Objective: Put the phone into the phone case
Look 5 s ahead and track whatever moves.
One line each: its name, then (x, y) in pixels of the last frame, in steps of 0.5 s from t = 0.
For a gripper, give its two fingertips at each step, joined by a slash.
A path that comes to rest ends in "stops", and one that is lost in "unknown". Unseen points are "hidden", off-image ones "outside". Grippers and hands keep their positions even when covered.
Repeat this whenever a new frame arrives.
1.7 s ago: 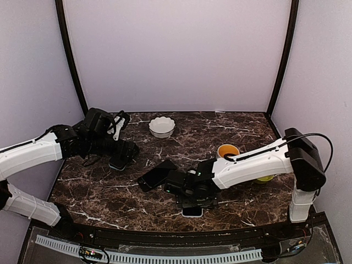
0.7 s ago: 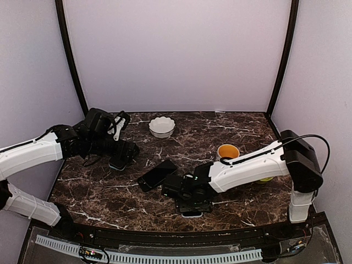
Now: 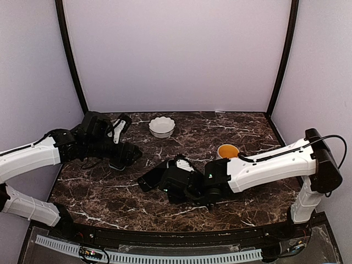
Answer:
phone in white-edged case: hidden hidden (157, 141) (158, 141) (158, 147) (156, 159) (157, 161) (158, 163) (157, 157) (154, 151) (153, 148)
robot's left gripper: (124, 146)/(141, 154) (137, 144)/(148, 150) (146, 134)/(152, 137) (150, 135)/(152, 136) (152, 139)/(153, 140) (148, 149)/(148, 152) (150, 155)/(149, 159) (152, 152)/(150, 162) (156, 160)/(156, 162) (153, 153)/(153, 156) (153, 153)/(153, 155)
robot's right gripper: (170, 189)/(191, 184) (154, 168)/(176, 161) (148, 157)/(171, 148) (148, 157)/(171, 148) (148, 161)/(176, 146) (168, 163)/(178, 139) (163, 161)/(165, 153) (163, 158)/(164, 156) (163, 152)/(164, 148) (163, 158)/(164, 150) (161, 163)/(163, 150)

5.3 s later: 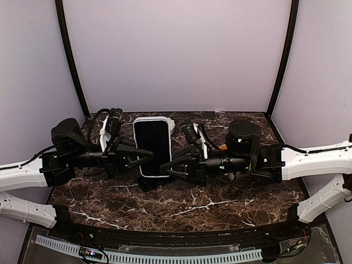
phone in white-edged case: (153, 147) (153, 153) (153, 156) (153, 157) (154, 161) (155, 165) (155, 167) (155, 168) (156, 165) (160, 160) (171, 167)
robot's left gripper: (153, 151)/(153, 154) (151, 137)/(150, 149) (148, 129)/(148, 134) (147, 131)/(147, 135) (150, 138)/(149, 143) (153, 147)/(153, 152) (156, 146)/(155, 152) (156, 150)/(155, 155) (155, 144)/(154, 148) (152, 133)/(151, 137) (143, 127)/(157, 144)
robot's right gripper: (161, 170)/(161, 166) (162, 174)/(162, 172) (162, 175)/(163, 173) (162, 176)/(162, 173) (163, 176)/(165, 162) (161, 166)/(164, 151) (169, 159)/(171, 147) (166, 156)/(166, 153) (167, 167)/(170, 155) (163, 160)/(163, 158) (178, 167)/(179, 166)

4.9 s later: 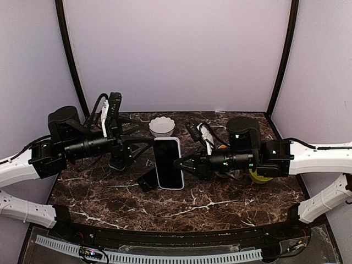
phone in white-edged case: (169, 163) (188, 190) (195, 200) (198, 206) (202, 208) (204, 209) stops
robot's left gripper: (143, 124)/(154, 141) (137, 137)/(155, 155) (133, 137)/(151, 153) (133, 138)/(151, 154) (133, 139)/(151, 154) (133, 139)/(150, 154) (133, 143)/(150, 157) (130, 145)/(146, 155) (133, 146)/(150, 153) (145, 156)/(159, 169) (153, 157)/(165, 171)
robot's right gripper: (175, 164)/(176, 163) (194, 191)/(195, 191) (198, 197)/(200, 198) (201, 203)/(203, 204) (206, 204)/(210, 205) (211, 206)/(216, 207) (207, 197)/(216, 197) (205, 178)/(221, 175) (199, 173)/(219, 167) (194, 172)/(213, 165) (192, 170)/(212, 166)

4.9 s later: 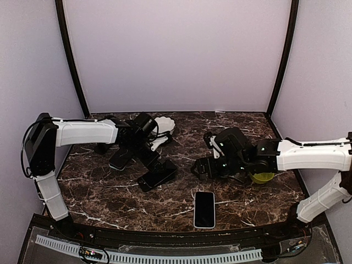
bare dark phone: (157, 174) (157, 174) (157, 174) (158, 175) (159, 175) (160, 172) (161, 155) (162, 148) (165, 143) (182, 141) (201, 144)
robot's left gripper: (152, 157)/(164, 171) (159, 155)/(171, 171) (162, 159)/(176, 173) (164, 161)/(178, 174) (166, 161)/(177, 172) (168, 159)/(180, 168) (164, 133)/(178, 140) (162, 118)/(178, 122) (161, 120)/(177, 126) (139, 112)/(161, 119) (137, 164)/(148, 169)
robot's right gripper: (192, 170)/(212, 166) (191, 170)/(210, 166) (191, 172)/(210, 169) (190, 173)/(209, 170) (190, 176)/(208, 173) (190, 177)/(208, 173) (179, 168)/(197, 164) (159, 144)/(172, 140) (164, 142)/(165, 141) (185, 142)/(187, 142) (204, 145)/(205, 144)

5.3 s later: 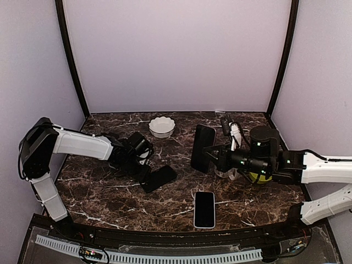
bare dark phone: (203, 148) (205, 149) (205, 151) (206, 152) (206, 153) (206, 153) (208, 152) (209, 152) (210, 153) (212, 154) (209, 147)
black phone case: (158, 179) (161, 181) (161, 196) (162, 208) (163, 208) (163, 207) (162, 204) (162, 202) (163, 204) stops
robot's left gripper: (140, 174)/(149, 179) (148, 180)/(149, 180) (153, 193)/(153, 194) (159, 190)/(157, 196) (155, 166)/(165, 181) (138, 195)/(150, 202) (145, 199)/(145, 200) (160, 181)/(160, 182) (169, 189)/(169, 189) (164, 188)/(164, 189) (164, 161)/(167, 179)
robot's right gripper: (204, 150)/(205, 149) (205, 150)/(206, 150) (207, 152)/(208, 151) (206, 153)/(207, 153) (206, 154)/(208, 154) (207, 154)/(208, 153) (209, 153)/(210, 152) (210, 153)/(211, 153) (210, 156)/(211, 155) (211, 156)/(213, 155) (208, 149)/(210, 148)

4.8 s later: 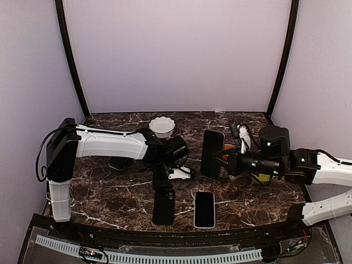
bare dark phone: (212, 155) (188, 148) (150, 151) (147, 153) (153, 150) (153, 151) (173, 153) (199, 155) (224, 157) (217, 161) (205, 162)
black phone case: (164, 206) (164, 206) (164, 206) (164, 206) (164, 206) (164, 206) (164, 206) (164, 206) (164, 206) (166, 202) (163, 195)
robot's left gripper: (166, 177)/(165, 191) (153, 140)/(160, 165) (137, 151)/(136, 170) (138, 164)/(137, 166) (146, 158)/(147, 159) (147, 160)/(148, 161) (143, 158)/(153, 174) (156, 183)/(163, 195) (159, 188)/(161, 196) (157, 187)/(158, 187) (150, 176)/(153, 182)
robot's right gripper: (213, 155)/(214, 155) (186, 146)/(187, 145) (150, 158)/(150, 156) (142, 153)/(146, 143) (135, 146)/(160, 142) (140, 144)/(159, 143) (151, 150)/(170, 149) (202, 140)/(219, 140) (214, 150)/(229, 148) (205, 156)/(220, 152) (189, 159)/(205, 153)

